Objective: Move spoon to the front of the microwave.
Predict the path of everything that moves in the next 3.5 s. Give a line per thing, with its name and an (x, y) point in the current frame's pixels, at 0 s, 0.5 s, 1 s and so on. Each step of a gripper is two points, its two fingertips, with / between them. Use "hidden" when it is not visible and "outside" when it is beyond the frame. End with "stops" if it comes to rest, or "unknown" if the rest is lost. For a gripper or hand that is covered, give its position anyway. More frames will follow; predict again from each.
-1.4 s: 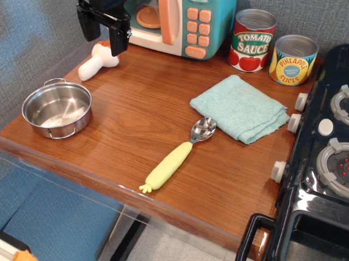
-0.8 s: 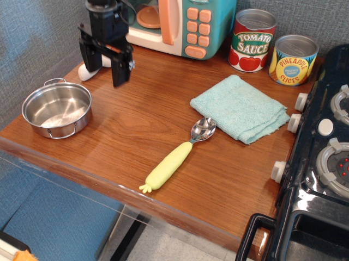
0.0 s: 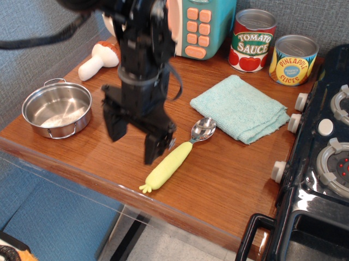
spoon with yellow-green handle: (178, 154) (186, 158) (176, 153) (173, 141) (160, 108) (154, 100) (149, 92) (144, 85)
black robot gripper: (116, 140)/(151, 163) (126, 173)/(162, 197) (134, 179)/(163, 198) (140, 164)/(157, 174) (126, 123)/(146, 133) (120, 109)/(143, 121) (113, 95)/(140, 108) (107, 79)/(137, 92)

